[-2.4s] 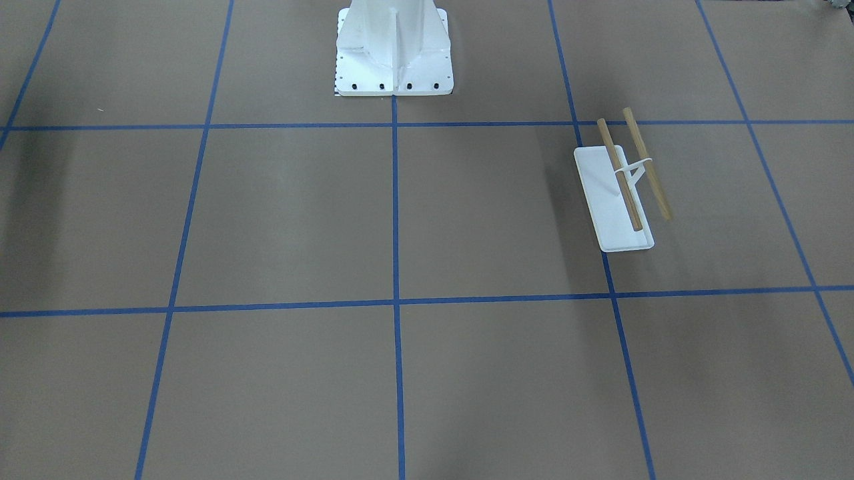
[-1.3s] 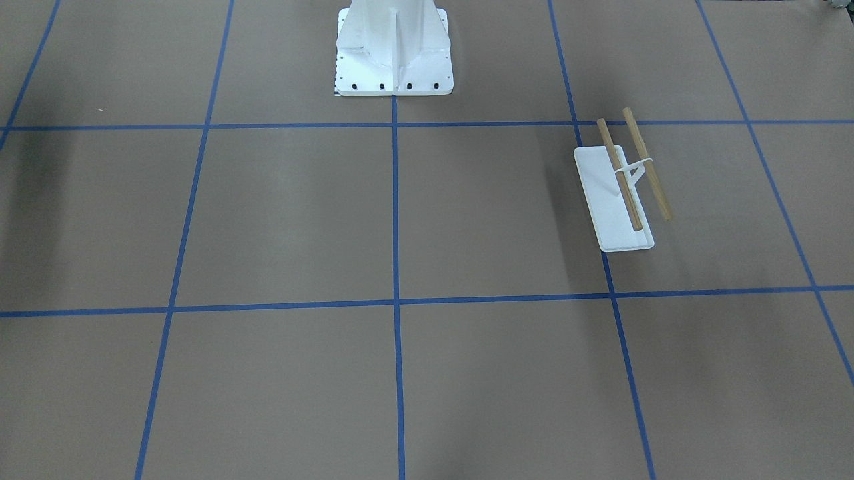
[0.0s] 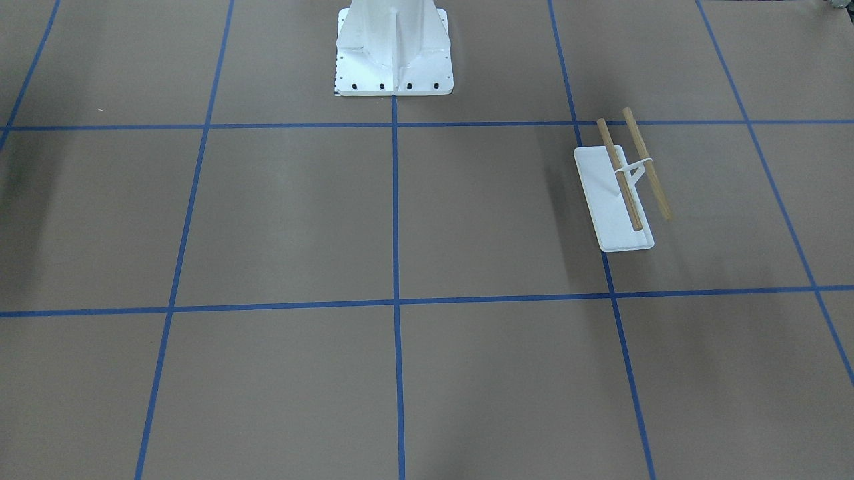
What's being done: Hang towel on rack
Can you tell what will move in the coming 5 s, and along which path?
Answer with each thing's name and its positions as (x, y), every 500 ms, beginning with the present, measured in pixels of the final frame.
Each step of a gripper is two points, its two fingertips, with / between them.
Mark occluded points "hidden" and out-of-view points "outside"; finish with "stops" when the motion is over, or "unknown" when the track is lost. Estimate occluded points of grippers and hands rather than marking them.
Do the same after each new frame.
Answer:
blue and grey towel: hidden hidden hidden hidden hidden hidden hidden hidden (19, 268) (132, 224) (267, 191)
robot's left gripper: outside outside outside outside outside outside outside outside outside/(847, 165) (833, 197)/(795, 195) (730, 206)/(698, 211)
robot's right gripper: outside outside outside outside outside outside outside outside outside (72, 196)/(72, 196) (227, 152)/(226, 152)

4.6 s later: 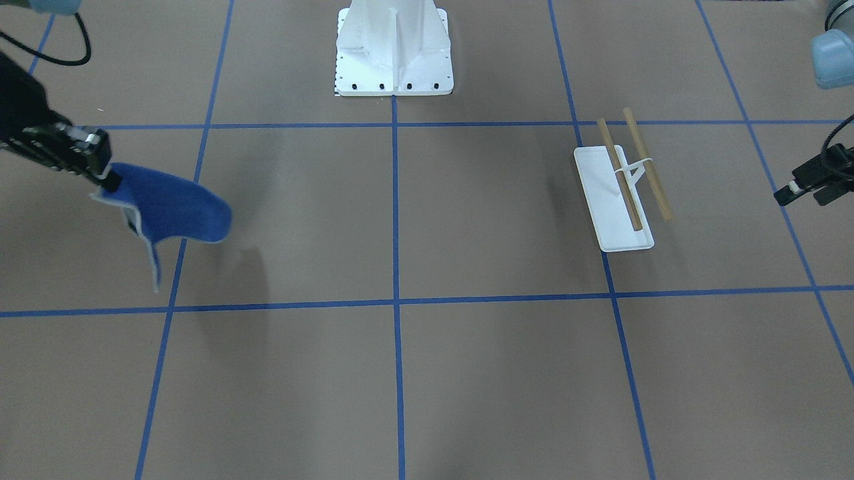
blue and grey towel: (167, 211) (278, 189) (301, 185) (325, 181) (345, 180) (363, 182) (381, 183) (388, 181) stops
robot's left gripper: (814, 201)/(778, 201) (710, 204)/(679, 210) (622, 209)/(586, 197) (536, 195)/(501, 174) (477, 167)/(454, 170) (452, 164)/(442, 181) (443, 157)/(445, 186) (435, 158)/(442, 189) (425, 160)/(433, 189) (421, 159)/(428, 188) (416, 168)/(421, 187)
robot's right gripper: (114, 186)/(113, 186) (245, 147)/(244, 146) (289, 127)/(289, 127) (309, 120)/(308, 120) (343, 131)/(342, 131) (367, 135)/(366, 135) (378, 134)/(378, 133) (382, 129)/(381, 128) (388, 119)/(387, 119) (389, 108)/(388, 108) (388, 106)/(388, 106)

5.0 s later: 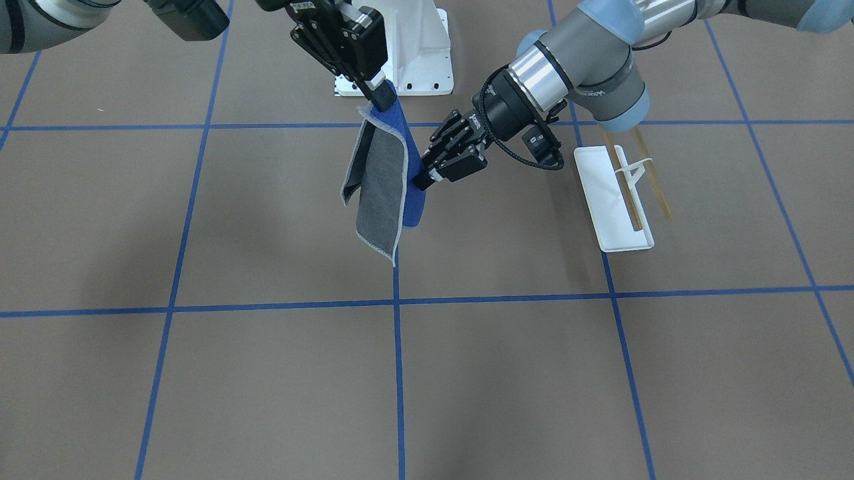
blue and grey towel: (386, 176) (393, 173) (434, 185) (475, 196) (521, 199) (582, 180) (642, 161) (651, 164) (654, 173) (646, 174) (638, 176)
robot's left gripper: (416, 169)/(421, 187) (416, 179)/(416, 180) (417, 176)/(417, 177) (456, 169)/(455, 168) (538, 158)/(538, 158) (632, 146)/(632, 145) (690, 154)/(690, 153) (708, 165)/(708, 164) (713, 174)/(712, 170) (743, 183)/(737, 168) (807, 200)/(795, 188)
robot's right gripper: (388, 106)/(388, 106) (386, 109)/(385, 109) (375, 106)/(347, 102) (333, 104)/(291, 100) (288, 116)/(248, 112) (264, 126)/(225, 121) (257, 129)/(218, 124) (256, 131)/(217, 126) (252, 134)/(213, 128) (243, 137)/(204, 131) (184, 157)/(146, 148)

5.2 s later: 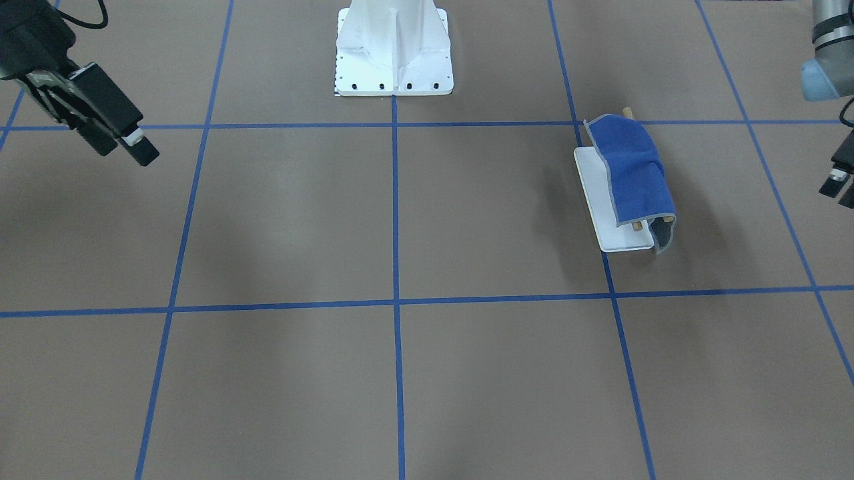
robot's left gripper: (844, 207)/(826, 197) outside outside outside outside outside stops
robot's right gripper: (150, 161)/(111, 152) (24, 160)/outside outside outside outside outside outside outside outside outside outside

